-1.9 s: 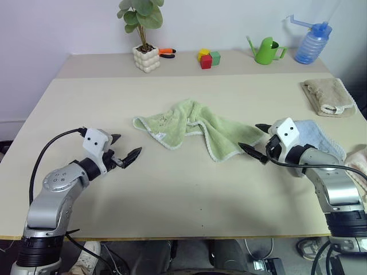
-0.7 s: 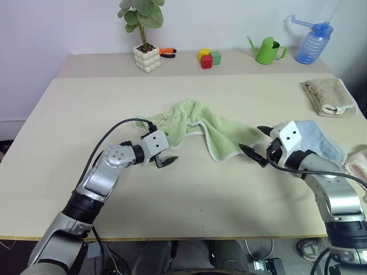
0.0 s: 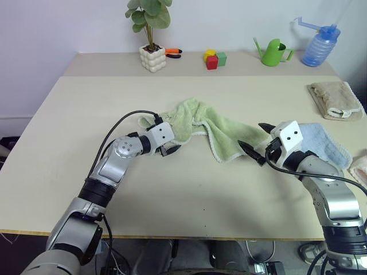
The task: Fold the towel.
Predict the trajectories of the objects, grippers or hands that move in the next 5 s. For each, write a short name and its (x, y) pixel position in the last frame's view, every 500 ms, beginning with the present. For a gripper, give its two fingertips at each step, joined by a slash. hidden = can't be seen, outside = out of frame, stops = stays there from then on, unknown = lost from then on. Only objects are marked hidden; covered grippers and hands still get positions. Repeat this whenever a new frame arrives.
light green towel: (205, 129) (204, 127) (204, 125) (204, 124) (196, 120) (202, 127) (206, 130) (205, 129) (192, 116) (188, 129) (184, 143)
left gripper: (169, 132)/(181, 145) (169, 127)/(171, 128) (161, 121)/(163, 123) (154, 115)/(156, 117) (143, 112)/(145, 114) (138, 112)/(140, 114) (138, 114)/(140, 116) (139, 114)/(142, 116) (134, 92)/(136, 93) (116, 119)/(118, 121) (97, 147)/(99, 148)
right gripper: (258, 124)/(237, 140) (243, 123)/(225, 144) (229, 140)/(220, 144) (214, 158)/(214, 143) (223, 138)/(223, 135) (228, 160)/(228, 158) (229, 175)/(228, 154) (228, 159)/(228, 158) (240, 108)/(240, 105) (249, 123)/(246, 123) (257, 138)/(253, 141)

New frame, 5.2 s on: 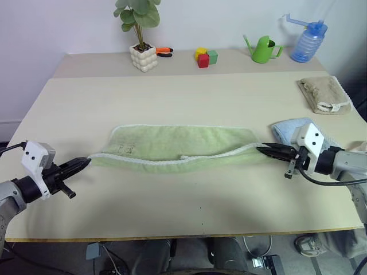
light green towel: (182, 148) (187, 147) (191, 146) (191, 145) (194, 147) (196, 147) (196, 147) (196, 147) (201, 144) (190, 146) (187, 147)
left gripper: (89, 158)/(92, 159) (102, 145)/(104, 147) (113, 131)/(115, 133) (111, 131)/(116, 134) (101, 129)/(118, 135) (104, 120)/(126, 130) (173, 132)/(188, 154) (173, 133)/(188, 153) (161, 132)/(177, 150) (156, 131)/(172, 148) (150, 132)/(167, 147)
right gripper: (261, 144)/(256, 148) (266, 136)/(261, 140) (266, 126)/(261, 129) (268, 126)/(262, 131) (274, 125)/(260, 138) (283, 129)/(266, 141) (257, 162)/(258, 168) (264, 148)/(265, 152) (267, 124)/(266, 127) (228, 135)/(222, 144) (211, 139)/(204, 152)

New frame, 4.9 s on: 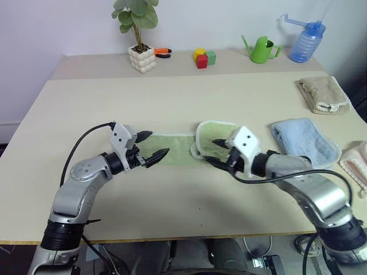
light green towel: (187, 147) (187, 147) (187, 147) (187, 147) (187, 147) (131, 133) (155, 142) stops
left gripper: (153, 132)/(170, 148) (136, 132)/(155, 143) (117, 165)/(135, 167) (132, 155)/(139, 151) (137, 154)/(138, 151) (80, 112)/(82, 111) (166, 147)/(168, 148) (152, 143)/(161, 150) (136, 130)/(140, 132) (150, 142)/(153, 144) (111, 126)/(132, 126)
right gripper: (212, 141)/(202, 156) (210, 132)/(209, 134) (210, 132)/(202, 143) (208, 121)/(196, 142) (204, 117)/(190, 143) (209, 131)/(196, 156) (208, 133)/(195, 158) (207, 133)/(194, 157) (194, 131)/(189, 140) (171, 150)/(170, 151) (194, 135)/(183, 156)

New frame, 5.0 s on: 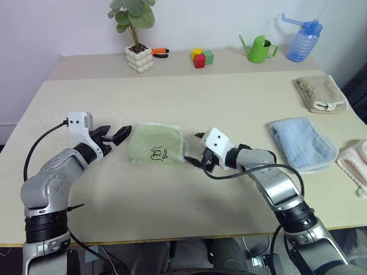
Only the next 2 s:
light green towel: (157, 143) (159, 143) (104, 105) (50, 141) (50, 141)
left gripper: (111, 126)/(132, 126) (146, 146)/(149, 145) (90, 104)/(92, 103) (45, 152)/(47, 150) (11, 137)/(14, 131)
right gripper: (194, 135)/(183, 156) (197, 133)/(186, 159) (196, 131)/(185, 156) (196, 133)/(185, 159) (197, 126)/(186, 151)

